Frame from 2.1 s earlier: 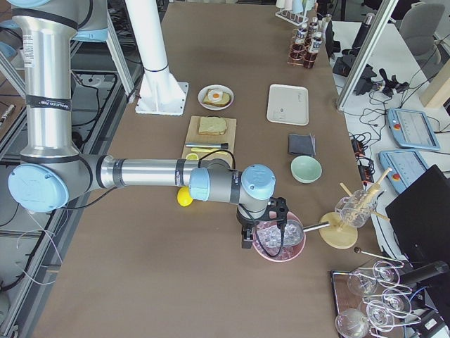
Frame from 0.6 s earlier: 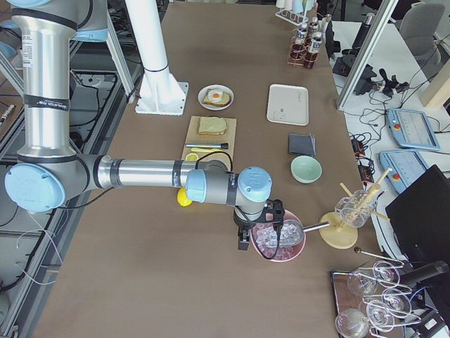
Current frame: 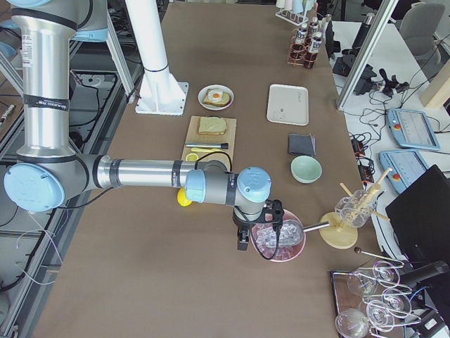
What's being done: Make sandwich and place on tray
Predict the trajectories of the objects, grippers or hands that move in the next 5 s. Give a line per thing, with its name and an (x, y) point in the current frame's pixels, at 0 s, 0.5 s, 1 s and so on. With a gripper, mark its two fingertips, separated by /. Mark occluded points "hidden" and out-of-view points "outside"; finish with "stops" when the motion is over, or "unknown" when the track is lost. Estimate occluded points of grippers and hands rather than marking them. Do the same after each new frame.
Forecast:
robot's left gripper: outside outside outside (268, 3)/(262, 7) (267, 24)/(263, 28) (261, 43)/(259, 46) (256, 54)/(254, 58) stops
robot's right gripper: (242, 219)/(241, 244) (243, 216)/(243, 241) (246, 197)/(249, 221) (248, 172)/(253, 194) (252, 146)/(254, 166) (243, 119)/(242, 136) (227, 112)/(224, 128) (215, 116)/(212, 131) (211, 122)/(208, 137) (206, 125)/(203, 137) (203, 127)/(201, 138)

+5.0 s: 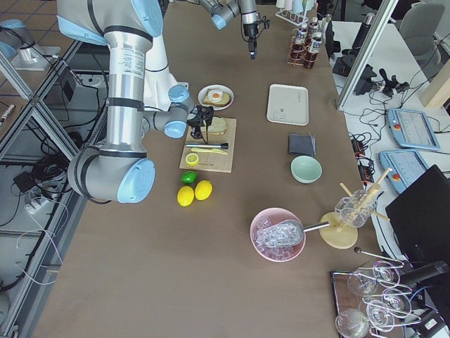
plain bread slice: (212, 125) (212, 125) (212, 125) (214, 120) (216, 114) (217, 107) (216, 100) (215, 92) stops
robot's right gripper: (203, 127)/(201, 138) (201, 127)/(200, 137) (200, 128)/(198, 137) (201, 130)/(201, 132) (204, 121)/(203, 122) (206, 106)/(206, 107) (209, 91)/(208, 91) (204, 89)/(203, 89) (202, 89)/(202, 90) (204, 90)/(204, 91) (203, 94)/(203, 95)

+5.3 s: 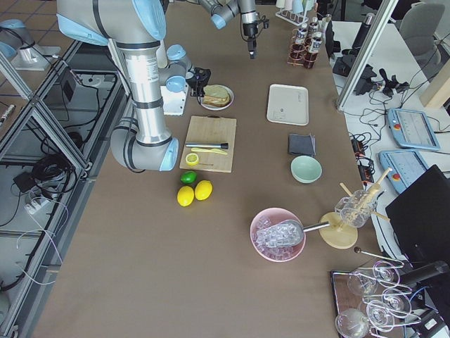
robot's left gripper: (254, 57)/(252, 61) (254, 57)/(252, 61) (250, 60)/(249, 63) (242, 65)/(241, 69) (233, 71)/(232, 76) (224, 78)/(223, 83) (220, 80)/(219, 86) (215, 86)/(215, 88) (215, 87)/(215, 90) (215, 89)/(215, 89) (222, 86)/(222, 86)
robot's right gripper: (203, 95)/(202, 97) (214, 92)/(210, 103) (237, 110)/(233, 123) (260, 133)/(260, 148) (263, 164)/(264, 184) (254, 195)/(256, 220) (246, 214)/(248, 240) (246, 215)/(247, 241) stops

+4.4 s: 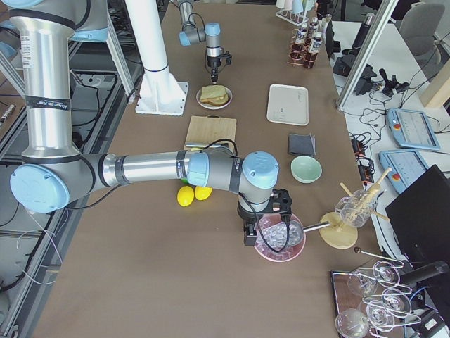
plain bread slice: (214, 92) (218, 89) (232, 89) (254, 91) (277, 93) (290, 97) stops
round white plate: (214, 97) (221, 94) (235, 94) (257, 96) (279, 98) (291, 101) stops
bread slice with fried egg: (215, 99) (221, 96) (235, 95) (258, 97) (280, 99) (291, 102) stops
robot's left gripper: (215, 88)/(215, 89) (219, 87)/(219, 87) (234, 81)/(234, 81) (261, 83)/(261, 83) (283, 87)/(283, 87) (291, 88)/(291, 89) (292, 86)/(291, 90) (289, 75)/(287, 81) (275, 53)/(273, 56) (272, 31)/(269, 35) (274, 7)/(269, 13)
robot's right gripper: (246, 215)/(247, 241) (245, 216)/(246, 242) (244, 218)/(245, 244) (242, 219)/(243, 245) (241, 220)/(241, 246) (239, 221)/(240, 247) (238, 221)/(238, 247) (237, 222)/(236, 248) (237, 222)/(237, 248) (235, 224)/(235, 250) (234, 225)/(233, 251)

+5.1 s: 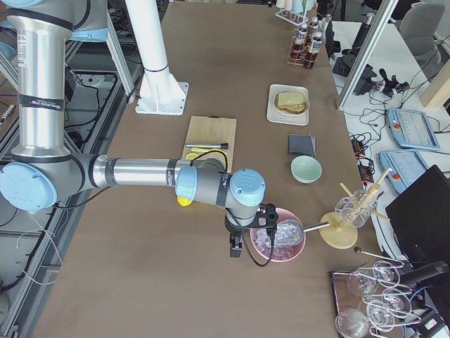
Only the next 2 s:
robot's left gripper: (274, 1)/(269, 8) outside outside outside outside

